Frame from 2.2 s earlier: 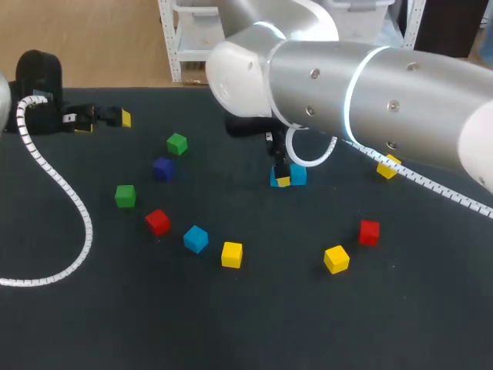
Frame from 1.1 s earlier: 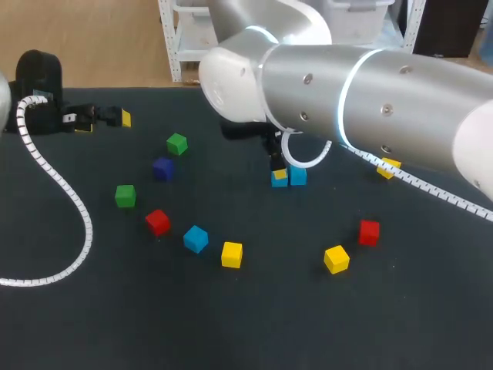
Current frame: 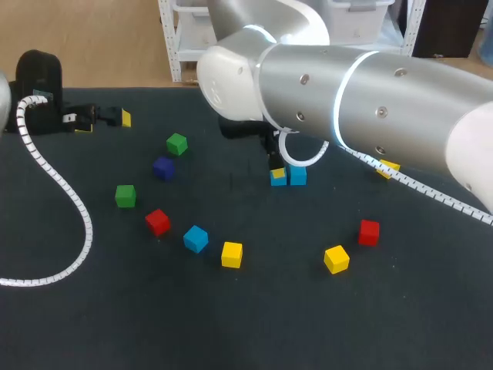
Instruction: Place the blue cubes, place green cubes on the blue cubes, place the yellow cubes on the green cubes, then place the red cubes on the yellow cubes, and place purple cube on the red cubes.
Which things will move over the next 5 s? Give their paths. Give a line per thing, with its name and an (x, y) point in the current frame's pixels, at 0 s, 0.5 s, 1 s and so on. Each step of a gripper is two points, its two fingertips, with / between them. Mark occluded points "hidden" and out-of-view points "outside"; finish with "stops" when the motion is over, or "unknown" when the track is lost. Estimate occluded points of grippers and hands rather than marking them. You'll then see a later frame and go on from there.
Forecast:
robot's left gripper: (90, 127)/(126, 122) (90, 127)/(126, 122) (90, 127)/(126, 122) (90, 127)/(126, 122) (90, 127)/(126, 122) (90, 127)/(126, 122) (90, 127)/(126, 122) (90, 127)/(126, 122) (90, 127)/(126, 122) (90, 125)/(126, 121) (80, 96)/(117, 111)
robot's right gripper: (280, 176)/(278, 167) (280, 184)/(276, 161) (273, 172)/(273, 146) (263, 165)/(269, 139) (270, 168)/(277, 141) (305, 155)/(316, 123) (335, 146)/(355, 111) (331, 148)/(353, 110) stops

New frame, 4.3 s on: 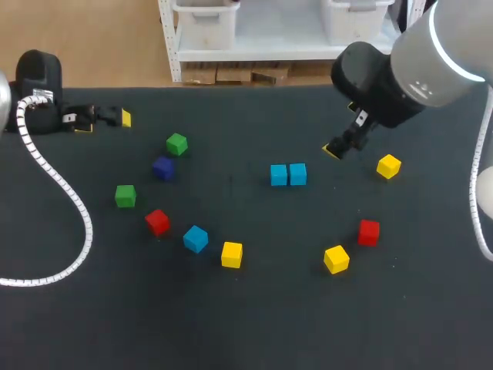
robot's left gripper: (90, 127)/(126, 122) (79, 103)/(117, 110) (78, 89)/(114, 114) (97, 114)/(132, 142) (115, 149)/(154, 171) (141, 179)/(177, 200) (160, 203)/(196, 223) (169, 209)/(203, 228) (176, 218)/(210, 237) (186, 224)/(206, 236) (189, 229)/(200, 236)

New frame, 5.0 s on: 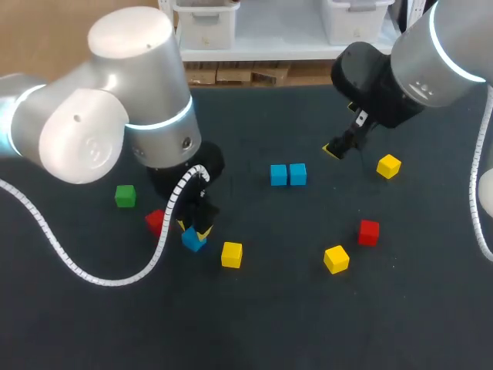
light blue cube: (194, 238) (189, 220) (184, 202) (185, 173) (201, 158) (207, 129) (213, 124) (214, 123) (217, 125) (232, 131) (240, 139)
robot's left gripper: (189, 229)/(200, 236) (192, 225)/(202, 235) (185, 197)/(191, 208) (184, 159)/(189, 170) (203, 145)/(205, 157) (209, 116)/(212, 127) (217, 112)/(221, 122) (214, 111)/(218, 122) (220, 112)/(222, 123) (237, 120)/(238, 130) (244, 127)/(244, 137)

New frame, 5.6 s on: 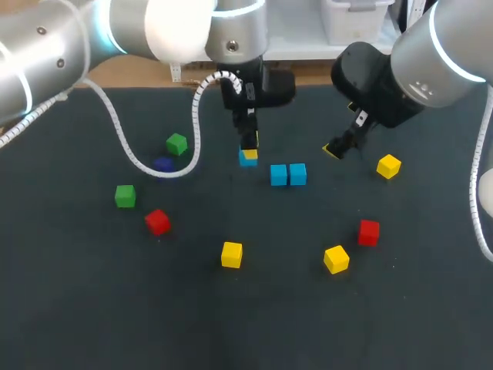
light blue cube: (248, 156) (250, 169) (255, 171) (257, 173) stops
robot's left gripper: (253, 145)/(252, 154) (256, 159)/(254, 169) (261, 162)/(259, 171) (263, 164)/(261, 173) (264, 165)/(263, 174) (265, 166)/(263, 175) (265, 167)/(263, 176) (265, 168)/(263, 177) (265, 167)/(264, 176) (266, 163)/(263, 182) (264, 154)/(260, 181)

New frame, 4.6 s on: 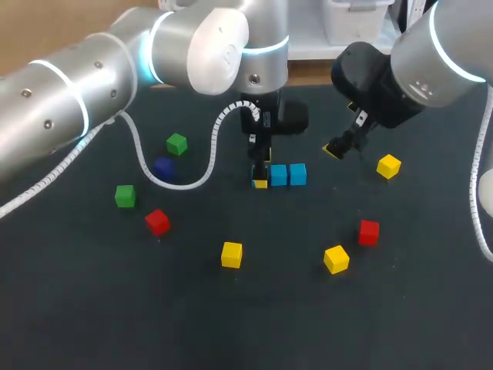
robot's left gripper: (266, 161)/(262, 184) (264, 151)/(260, 178) (250, 135)/(249, 163) (235, 112)/(240, 142) (212, 96)/(222, 130) (195, 70)/(213, 106) (162, 56)/(186, 92) (136, 54)/(164, 90) stops
robot's right gripper: (331, 150)/(354, 111) (331, 150)/(354, 111) (331, 150)/(354, 111) (331, 150)/(354, 111) (331, 150)/(354, 111) (331, 150)/(354, 111) (331, 150)/(354, 111) (331, 150)/(354, 111) (332, 151)/(355, 111) (358, 104)/(392, 75) (396, 92)/(437, 68)

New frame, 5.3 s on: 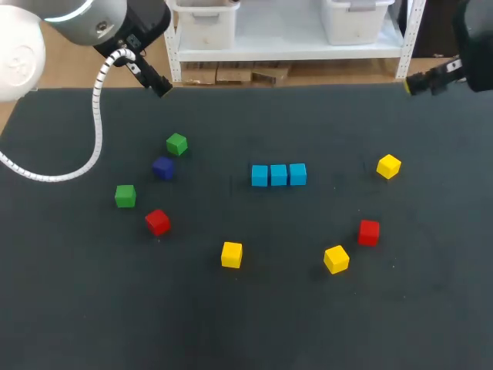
robot's left gripper: (137, 54)/(164, 89) (137, 54)/(164, 89) (137, 54)/(164, 89) (137, 54)/(164, 89) (137, 52)/(164, 88) (133, 45)/(159, 81) (154, 52)/(177, 85) (159, 74)/(185, 101) (161, 98)/(189, 123) (162, 111)/(189, 136) (160, 114)/(184, 138)
robot's right gripper: (411, 85)/(457, 65) (438, 85)/(487, 69) stops

